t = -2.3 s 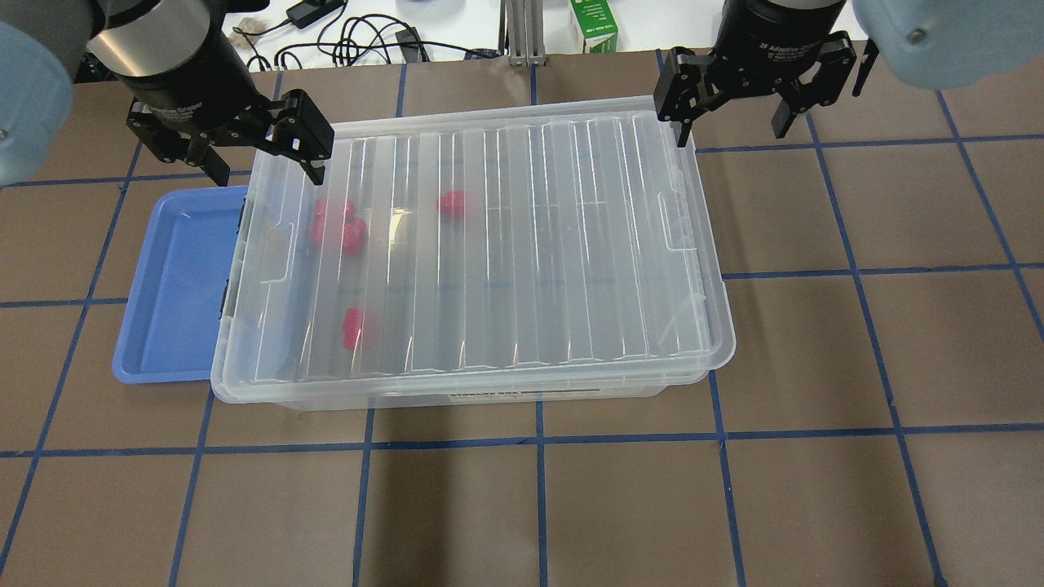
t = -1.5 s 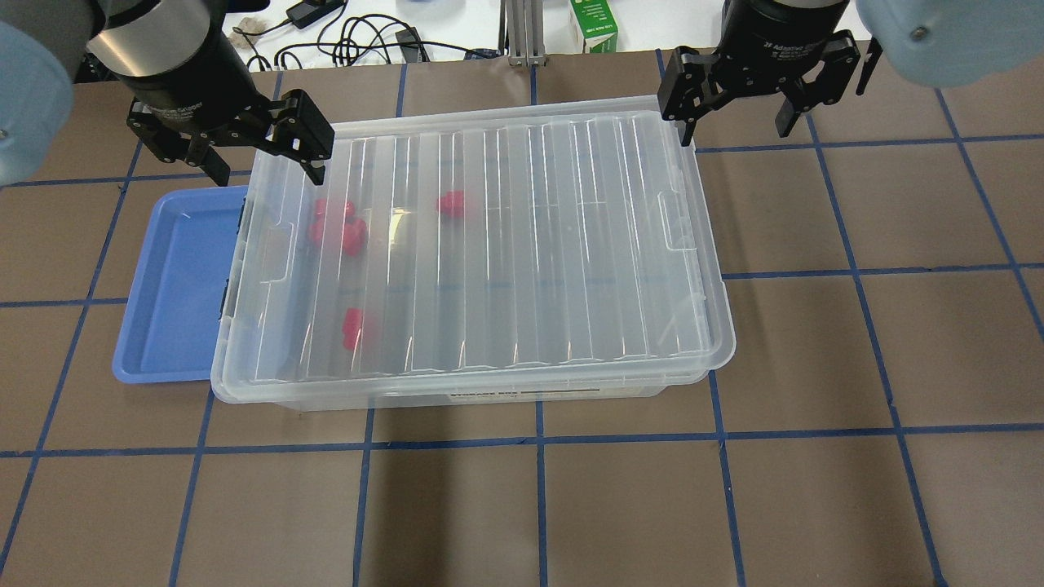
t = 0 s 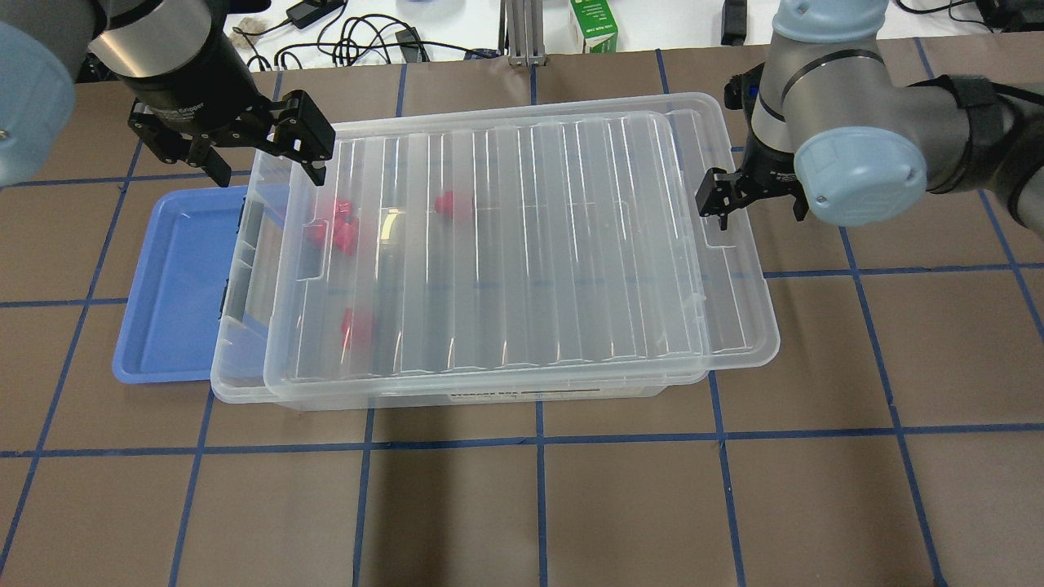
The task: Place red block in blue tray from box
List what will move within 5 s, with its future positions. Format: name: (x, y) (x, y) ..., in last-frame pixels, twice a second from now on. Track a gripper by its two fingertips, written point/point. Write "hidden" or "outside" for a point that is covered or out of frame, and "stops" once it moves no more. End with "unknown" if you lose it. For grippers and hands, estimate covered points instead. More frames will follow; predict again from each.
clear plastic lid: (516, 245) (554, 242) (594, 239) (630, 236) (651, 233) stops
robot's left gripper: (232, 180)/(319, 178) (234, 181)/(320, 178) (236, 181)/(322, 179) (237, 182)/(323, 180) (237, 182)/(323, 179) (239, 183)/(324, 180) (249, 210)/(330, 210) (289, 261)/(357, 258) (308, 295)/(371, 292) (318, 319)/(379, 316) (324, 328)/(383, 325)
robot's right gripper: (723, 221)/(792, 212) (773, 214)/(845, 204) (814, 208)/(888, 202) (840, 207)/(917, 205) (861, 207)/(938, 207) (836, 166)/(915, 167) (742, 120)/(826, 116) (720, 128)/(808, 123) stops

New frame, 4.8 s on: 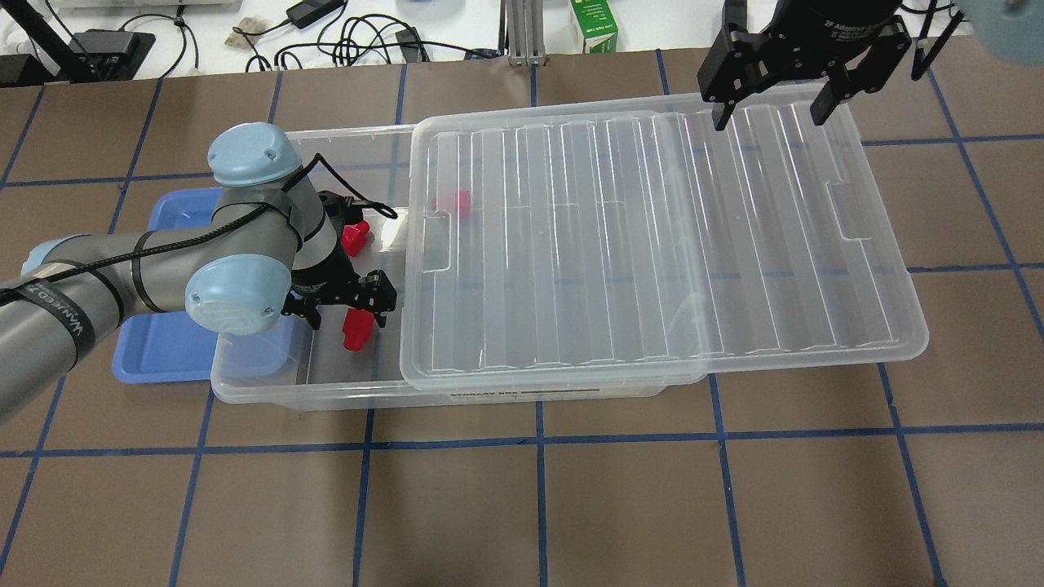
clear plastic lid: (651, 233) (651, 233) (651, 233) (651, 233) (651, 233) (651, 233) (651, 233) (639, 234) (600, 238) (561, 241) (503, 246)
red block: (357, 328) (357, 328) (357, 328) (355, 320) (335, 287) (253, 233) (162, 235) (163, 254) (185, 272) (207, 291) (207, 292)
robot's left gripper: (322, 325)/(382, 323) (326, 330)/(384, 328) (332, 330)/(383, 329) (348, 325)/(371, 325) (328, 279)/(351, 279) (245, 222)/(271, 221) (155, 238)/(177, 238) (181, 281)/(201, 281) (182, 286)/(211, 286) (137, 245)/(192, 246) (141, 186)/(206, 188)
robot's right gripper: (717, 121)/(807, 117) (718, 122)/(807, 117) (718, 122)/(807, 117) (720, 123)/(809, 117) (741, 114)/(830, 109) (899, 106)/(983, 94) (931, 163)/(1003, 153) (893, 206)/(959, 197) (865, 211)/(932, 203) (798, 209)/(866, 203) (728, 210)/(796, 204)

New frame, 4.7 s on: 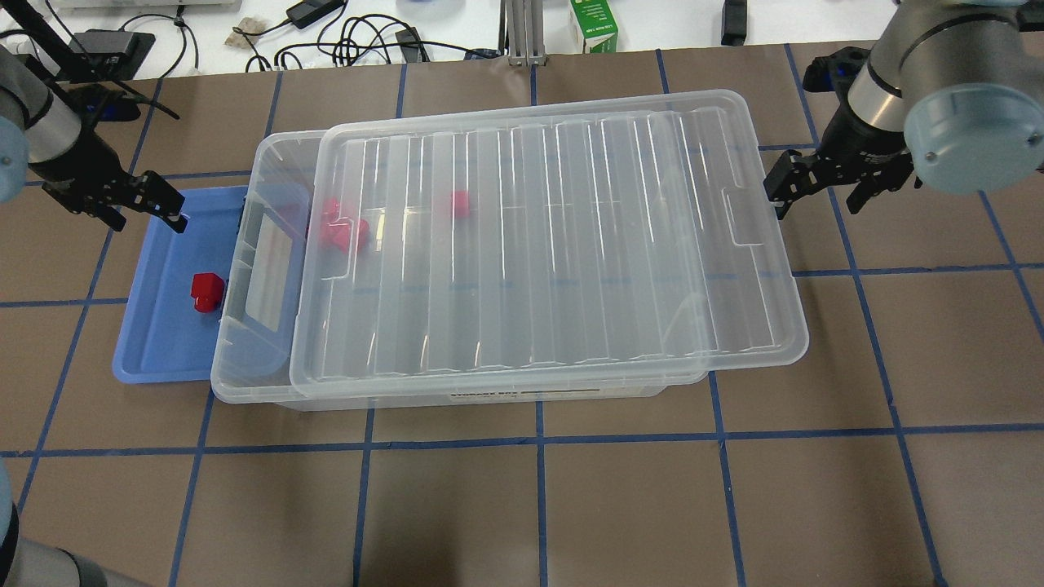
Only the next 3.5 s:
clear plastic lid: (542, 243) (484, 247) (473, 248) stops
robot's left gripper: (126, 226)/(183, 227) (168, 175)/(238, 176) (269, 172)/(347, 174) (247, 178)/(330, 181) (222, 186)/(307, 185) stops
robot's right gripper: (774, 210)/(842, 204) (715, 208)/(783, 202) (710, 176)/(781, 168) (691, 127)/(776, 121) (681, 131)/(768, 125) stops

